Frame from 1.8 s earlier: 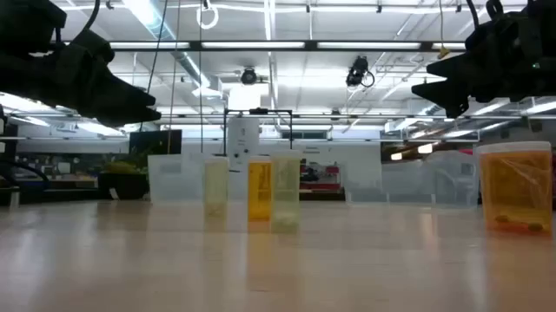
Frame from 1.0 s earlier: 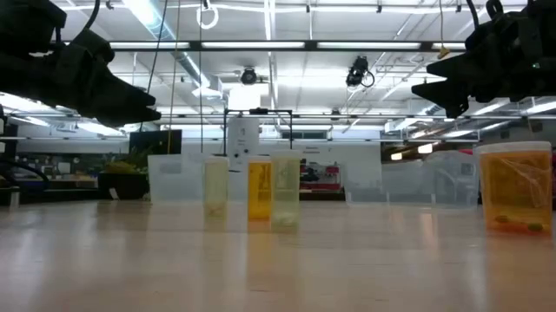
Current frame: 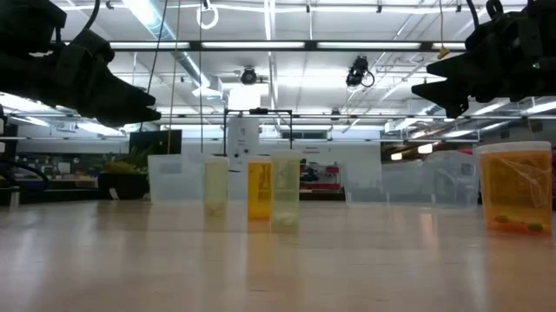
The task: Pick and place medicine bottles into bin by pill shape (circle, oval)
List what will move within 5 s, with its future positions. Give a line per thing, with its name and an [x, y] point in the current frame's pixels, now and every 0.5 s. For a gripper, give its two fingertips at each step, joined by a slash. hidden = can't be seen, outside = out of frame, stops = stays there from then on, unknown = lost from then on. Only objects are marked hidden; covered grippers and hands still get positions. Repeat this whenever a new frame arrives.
robot's right gripper: [425, 71]/[411, 90] [425, 71]/[411, 90] [425, 71]/[411, 90] [425, 71]/[411, 90] [425, 71]/[411, 90] [425, 70]/[411, 90] [427, 53]/[412, 86] [417, 82]/[407, 113] [417, 87]/[409, 112] [423, 83]/[415, 101] [432, 97]/[421, 113]

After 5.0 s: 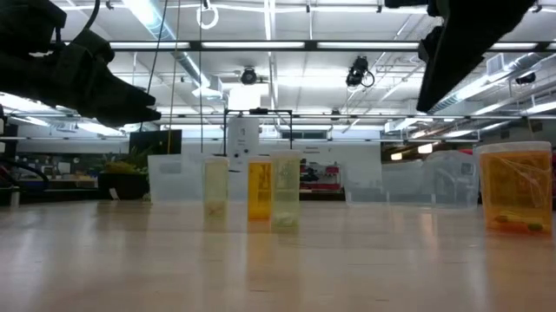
amber pill bottle with white cap: [516, 188] [516, 188] [516, 188] [516, 188] [516, 188] [516, 188] [491, 175] [429, 143] [383, 129] [377, 146] [390, 172]
robot's right gripper: [432, 97]/[421, 113] [467, 126]/[460, 140] [554, 86]/[526, 105] [554, 109]/[521, 117] outside/[532, 167] [523, 170]/[489, 168] [525, 169]/[494, 170] [442, 126]/[429, 131] [378, 120]/[375, 122] [378, 131]/[380, 133] [388, 167]/[393, 167]

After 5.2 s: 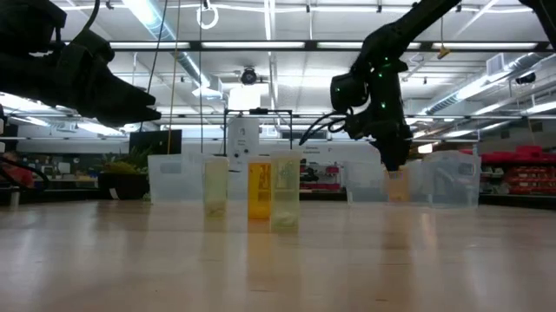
robot's right gripper: [393, 175]/[398, 175] [390, 177]/[396, 176] [389, 170]/[396, 169] [370, 141]/[377, 142] [373, 120]/[374, 128] [459, 98]/[442, 112] outside/[522, 127] outside outside outside outside

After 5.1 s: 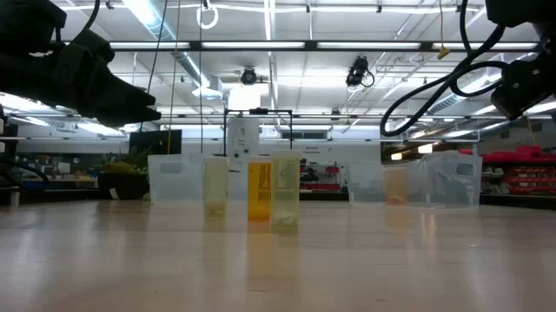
amber pill bottle with white cap: hidden [549, 151] [470, 109] [424, 129] [422, 162] [446, 180] [447, 185] stops
robot's right gripper: outside outside [477, 97]/[482, 104] [428, 119]/[435, 121] [429, 154]/[434, 152] [453, 170]/[455, 167] [450, 170]/[453, 167] [417, 143]/[420, 143] [399, 117]/[395, 124] [489, 95]/[466, 117] outside

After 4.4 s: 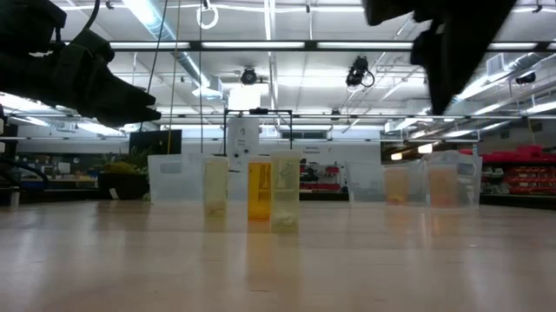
amber pill bottle with white cap: hidden hidden hidden hidden hidden hidden [554, 101] [476, 105] [436, 118] [414, 137] [414, 172]
robot's right gripper: [457, 94]/[440, 114] outside outside outside outside outside outside [488, 106]/[478, 109] [437, 115]/[435, 117] [420, 139]/[420, 140] [419, 175]/[420, 174]

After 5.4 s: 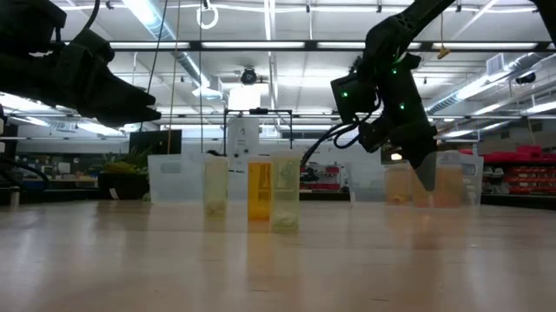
robot's left gripper: [160, 116]/[155, 101] [160, 116]/[155, 101] [160, 116]/[155, 101] [160, 116]/[155, 101] [161, 115]/[156, 99] [164, 100]/[160, 68] [162, 108]/[150, 79] [143, 95]/[126, 66] [103, 101]/[71, 72] [23, 133]/outside outside
robot's right gripper: [430, 188]/[431, 187] [424, 182]/[426, 181] [375, 142]/[380, 145] [324, 143]/[321, 142] [332, 83]/[323, 85] outside/[341, 9] outside/[328, 1] outside/[311, 0] [310, 4]/[314, 7] [306, 11]/[312, 13] [305, 20]/[312, 22]

